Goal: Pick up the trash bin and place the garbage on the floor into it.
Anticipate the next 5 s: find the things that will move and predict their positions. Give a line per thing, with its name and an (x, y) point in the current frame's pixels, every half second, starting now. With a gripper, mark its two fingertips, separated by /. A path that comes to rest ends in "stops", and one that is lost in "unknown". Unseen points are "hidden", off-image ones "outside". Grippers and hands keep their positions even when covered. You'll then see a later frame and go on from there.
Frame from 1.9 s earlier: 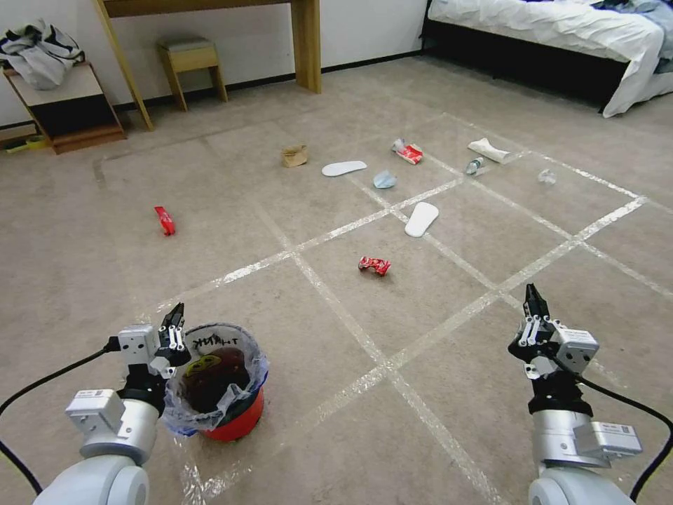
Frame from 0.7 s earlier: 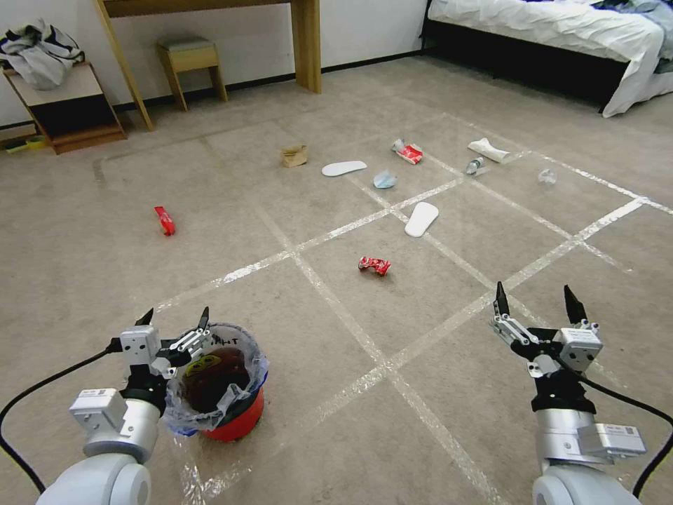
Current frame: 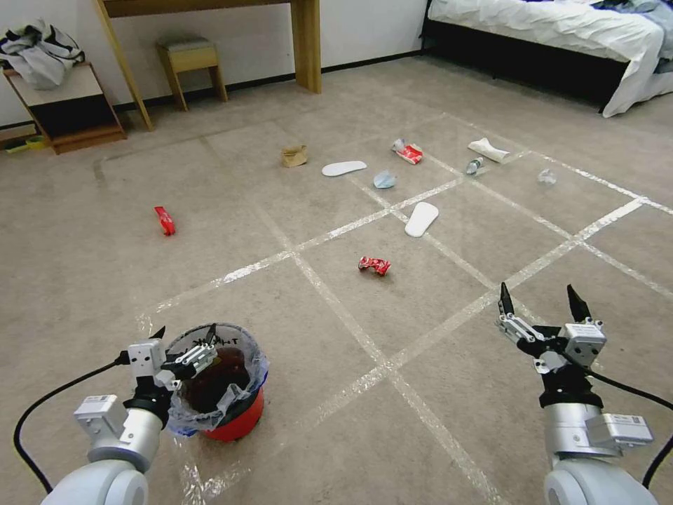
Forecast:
red trash bin with plastic liner: (213, 381) (213, 381) (213, 381) (213, 381) (212, 381) (208, 381) (210, 382) (211, 381) (210, 381) (206, 378) (203, 366)
robot's left gripper: (163, 332)/(215, 327) (161, 334)/(212, 329) (159, 341)/(208, 335) (146, 375)/(192, 367) (142, 380)/(184, 371) (137, 384)/(178, 374) (148, 385)/(188, 377) (147, 386)/(186, 378) (156, 381)/(179, 376) (167, 379)/(168, 379) (163, 354)/(164, 354)
robot's right gripper: (571, 289)/(505, 285) (572, 290)/(507, 285) (568, 292)/(504, 287) (567, 296)/(503, 292) (581, 302)/(514, 297) (580, 310)/(513, 305) (587, 307)/(519, 301) (587, 307)/(520, 300) (591, 307)/(523, 300) (586, 307)/(519, 300) (586, 303)/(520, 296)

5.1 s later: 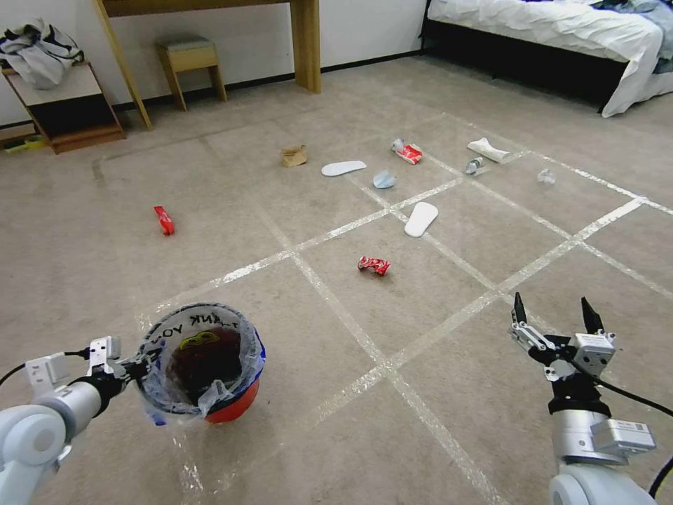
red trash bin with plastic liner: (202, 363) (191, 361) (190, 363) (191, 363) (191, 363) (191, 363) (190, 362) (189, 363) stops
crushed red soda can: (374, 265) (374, 265) (374, 265) (374, 272) (373, 279) (377, 302) (382, 335) (389, 376) (390, 384) stops
robot's left gripper: (159, 351)/(160, 351) (144, 347)/(145, 347) (143, 352)/(144, 352) (146, 354)/(147, 353) (145, 353)/(146, 353) (144, 352)/(145, 352) (144, 352)/(145, 351) (143, 353)/(144, 352) stops
robot's right gripper: (586, 302)/(520, 296) (598, 296)/(530, 290) (600, 292)/(534, 284) (598, 290)/(531, 284) (596, 291)/(528, 286) (591, 291)/(524, 287) (588, 289)/(522, 285) (587, 290)/(521, 286) (587, 286)/(520, 283) (562, 285)/(500, 287) (513, 332)/(469, 354)

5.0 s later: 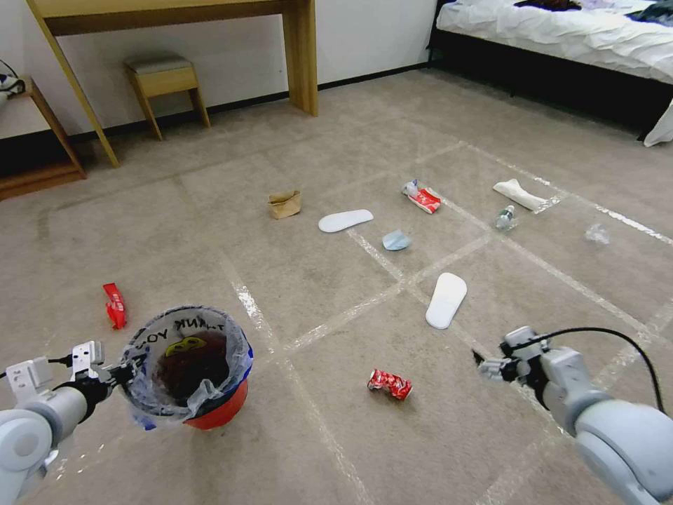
red trash bin with plastic liner: (188, 367) (181, 374) (174, 381) (167, 388) (163, 390) (163, 389) (166, 388) (172, 380) (184, 367) (194, 359) (199, 355)
crushed red soda can: (390, 384) (390, 384) (390, 384) (390, 384) (390, 384) (391, 382) (392, 378) (398, 338) (386, 262) (302, 225) (205, 258)
robot's left gripper: (142, 357)/(143, 357) (133, 369)/(134, 369) (125, 380)/(126, 379) (118, 382)/(119, 382) (114, 384)/(115, 383) (115, 384)/(116, 383) (116, 383)/(117, 382) (123, 377)/(124, 376) (135, 357)/(136, 357) (149, 348)/(149, 347) (150, 345)/(151, 345)
robot's right gripper: (513, 332)/(469, 354) (457, 351)/(432, 383) (428, 360)/(409, 392) (420, 370)/(401, 400) (407, 370)/(387, 400) (402, 373)/(389, 391) (401, 374)/(391, 388) (409, 346)/(396, 358) (414, 256)/(396, 269) (320, 208)/(298, 223) (231, 260)/(209, 276)

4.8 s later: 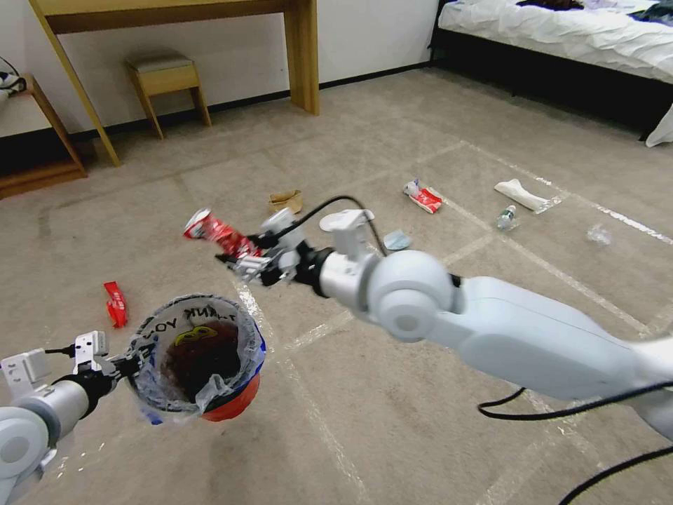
crushed red soda can: (223, 236) (179, 291) (174, 318) (172, 339) (181, 343) (191, 363) (202, 384) (201, 389) stops
robot's left gripper: (151, 346)/(152, 346) (150, 343)/(151, 342) (152, 342)/(153, 341) (155, 342)/(156, 341) (154, 342)/(155, 342) (152, 344)/(153, 343) (151, 347)/(152, 346) (148, 349)/(148, 349) (143, 348)/(144, 348) (134, 355)/(135, 354) (134, 356)/(135, 355)
robot's right gripper: (245, 238)/(223, 254) (201, 293)/(179, 312) (186, 325)/(165, 346) (195, 335)/(175, 356) (201, 333)/(180, 355) (216, 314)/(176, 355) (212, 298)/(170, 339) (207, 270)/(158, 312) (315, 173)/(265, 194) (506, 114)/(448, 121) (598, 180)/(528, 185)

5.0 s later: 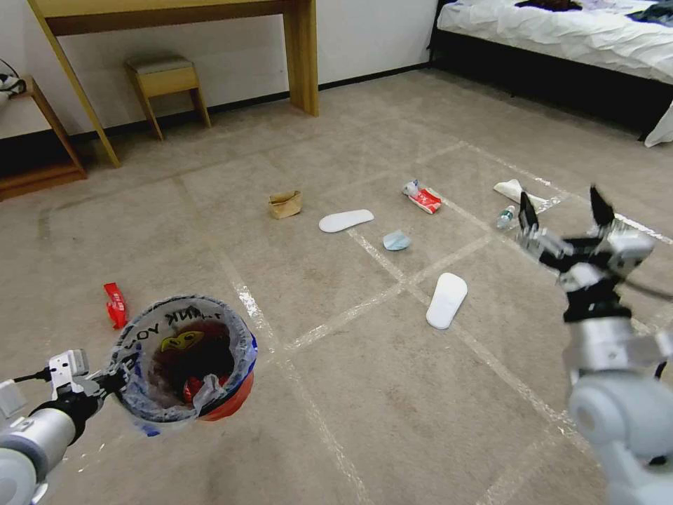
robot's right gripper: (598, 180)/(528, 185) (582, 235)/(515, 234) (572, 251)/(508, 249) (565, 254)/(502, 253) (564, 255)/(501, 254) (565, 254)/(501, 254) (564, 254)/(500, 254) (561, 256)/(497, 255) (556, 258)/(494, 258) stops

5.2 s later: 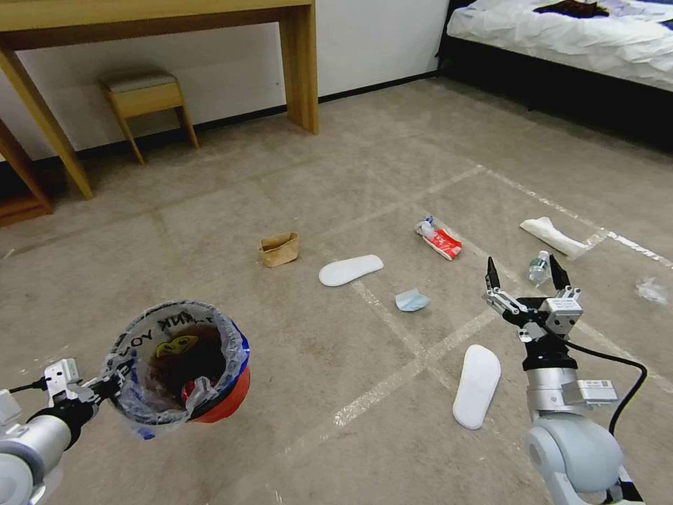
robot's left gripper: (130, 362)/(131, 362) (130, 364)/(130, 363) (128, 366)/(129, 365) (128, 367)/(129, 367) (128, 366)/(128, 365) (128, 366)/(129, 365) (130, 369)/(131, 368) (131, 372)/(132, 371) stops
robot's right gripper: (554, 259)/(492, 260) (553, 259)/(491, 260) (552, 261)/(491, 262) (554, 263)/(492, 264) (554, 265)/(492, 265) (548, 267)/(487, 269) (528, 325)/(476, 332) (479, 384)/(440, 395) (438, 385)/(403, 396) (442, 384)/(408, 394) (443, 392)/(409, 402)

